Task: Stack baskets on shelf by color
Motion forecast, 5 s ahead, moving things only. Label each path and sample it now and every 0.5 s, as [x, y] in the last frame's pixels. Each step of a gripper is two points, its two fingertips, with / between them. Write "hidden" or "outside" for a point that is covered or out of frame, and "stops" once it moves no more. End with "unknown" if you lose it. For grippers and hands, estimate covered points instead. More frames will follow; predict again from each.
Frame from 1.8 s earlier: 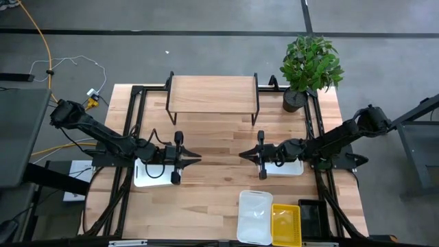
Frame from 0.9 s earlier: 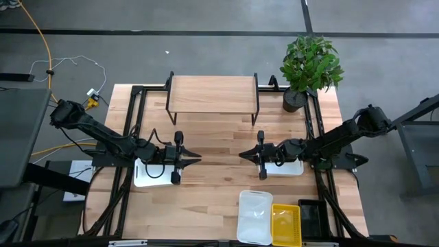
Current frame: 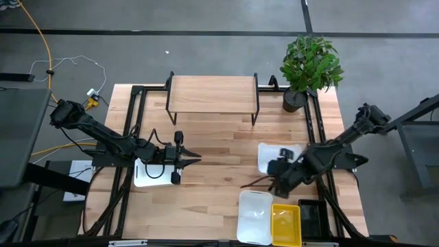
white plastic basket: [281, 159] [281, 159] [281, 159] [282, 156] [276, 156] [251, 170] [251, 201] [253, 225] [257, 225] [256, 215] [253, 208]
robot's right gripper: [270, 179]/[272, 169] [281, 181]/[284, 171] [282, 178]/[284, 169] [285, 177]/[285, 173] [281, 170]/[281, 170] [262, 187]/[262, 187] [268, 212]/[268, 212] [275, 232]/[275, 232] [276, 225]/[276, 225] [275, 209]/[275, 209] [273, 209]/[273, 209]

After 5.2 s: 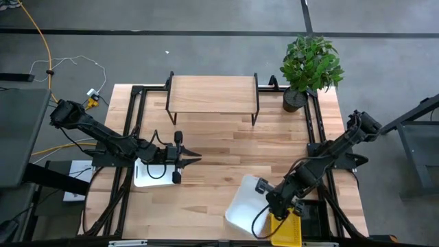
white plastic basket: [251, 206] [247, 200] [246, 197] [245, 199] [245, 201] [243, 202] [243, 203] [243, 201] stops
white plastic basket: [251, 209] [248, 202] [245, 200] stops
robot's right gripper: [270, 205]/[270, 205] [266, 201]/[266, 201] [265, 200]/[265, 200] [265, 204]/[265, 204] [265, 205]/[265, 205] [265, 205]/[265, 205] [264, 207]/[264, 207] [264, 205]/[259, 201] [262, 199]/[255, 192] [265, 197]/[257, 190] [264, 210]/[255, 203]

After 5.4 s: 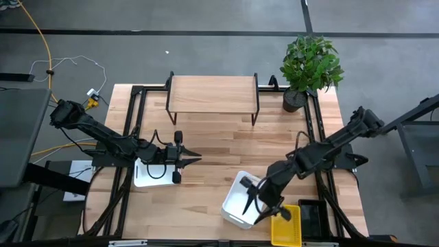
white plastic basket: [245, 199] [245, 199] [245, 199] [245, 197] [247, 195] [257, 173] [258, 171] [258, 172] [258, 172] [261, 174] [263, 175]
white plastic basket: [244, 200] [244, 200] [244, 200] [245, 199] [246, 196] [257, 174] [258, 172] [258, 172] [258, 173] [261, 174] [263, 176]
robot's right gripper: [254, 224]/[244, 215] [234, 230]/[227, 220] [239, 233]/[238, 232] [236, 224]/[236, 224] [238, 215]/[238, 215] [246, 204]/[246, 204] [251, 204]/[251, 204] [263, 174]/[263, 174] [251, 172]/[251, 172] [239, 179]/[239, 179] [254, 191]/[254, 191]

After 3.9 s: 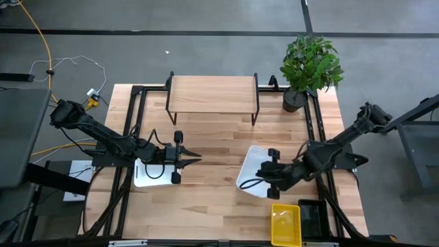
white plastic basket: [258, 172] [260, 173] [262, 175] [266, 177] [270, 178] [270, 178] [267, 175] [264, 170] stops
white plastic basket: [258, 172] [260, 174] [262, 176] [266, 178] [270, 179] [270, 179] [267, 176] [264, 171] stops
robot's left gripper: [202, 157]/[202, 159] [202, 157]/[202, 159] [202, 157]/[202, 159] [202, 157]/[202, 159] [202, 157]/[202, 159] [202, 156]/[202, 158] [202, 156]/[202, 158] [201, 157]/[201, 159] [194, 156]/[194, 158] [190, 161]/[190, 163] [192, 167]/[192, 171]
robot's right gripper: [256, 175]/[256, 175] [237, 175]/[237, 175] [250, 188]/[250, 188] [272, 188]/[272, 188] [265, 163]/[265, 163] [256, 162]/[256, 162] [248, 155]/[248, 155] [250, 151]/[250, 151] [250, 147]/[250, 147] [252, 152]/[252, 152] [252, 152]/[252, 152]

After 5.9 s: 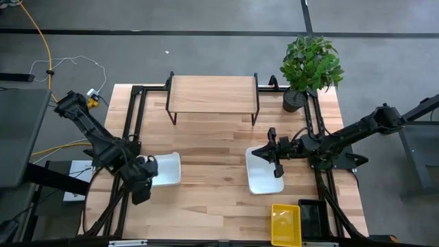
white plastic basket: [264, 170] [264, 170] [264, 170] [264, 170] [264, 170] [264, 170] [264, 170] [264, 170] [265, 172] [261, 180] [259, 181]
white plastic basket: [264, 171] [264, 171] [264, 171] [264, 171] [264, 171] [264, 171] [264, 171] [264, 171] [265, 173] [261, 180] [259, 182]
white plastic basket: [157, 170] [157, 170] [158, 169] [165, 165] [195, 156] [234, 161] [250, 169] [265, 176] [264, 169] [261, 179] [259, 181]
robot's left gripper: [149, 184]/[150, 193] [150, 184]/[149, 195] [151, 177]/[151, 186] [156, 181]/[156, 182] [183, 167]/[183, 167] [221, 168]/[221, 168] [245, 172]/[245, 172] [249, 178]/[249, 178] [248, 169]/[248, 169] [244, 176]/[244, 176] [243, 178]/[243, 178]
robot's right gripper: [251, 153]/[251, 153] [251, 153]/[251, 153] [251, 153]/[251, 153] [252, 153]/[252, 153] [273, 172]/[273, 172] stops

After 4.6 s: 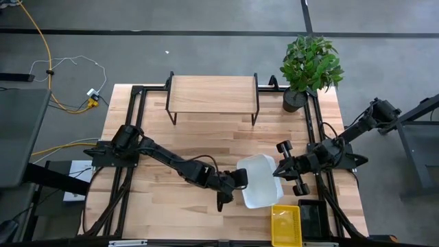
robot's left gripper: [243, 178]/[243, 178] [243, 177]/[243, 177] [246, 177]/[241, 178] [227, 171]/[223, 176] [211, 170]/[211, 170] [206, 160]/[206, 160] [198, 166]/[198, 166] stops
robot's right gripper: [274, 175]/[274, 175] [273, 174]/[273, 174] [272, 174]/[272, 174] [266, 167]/[266, 167] [254, 159]/[254, 159] [252, 159]/[252, 158] [267, 174]/[267, 174] [262, 179]/[262, 179] [264, 172]/[267, 170] [270, 172]/[277, 167] [268, 169]/[269, 169]

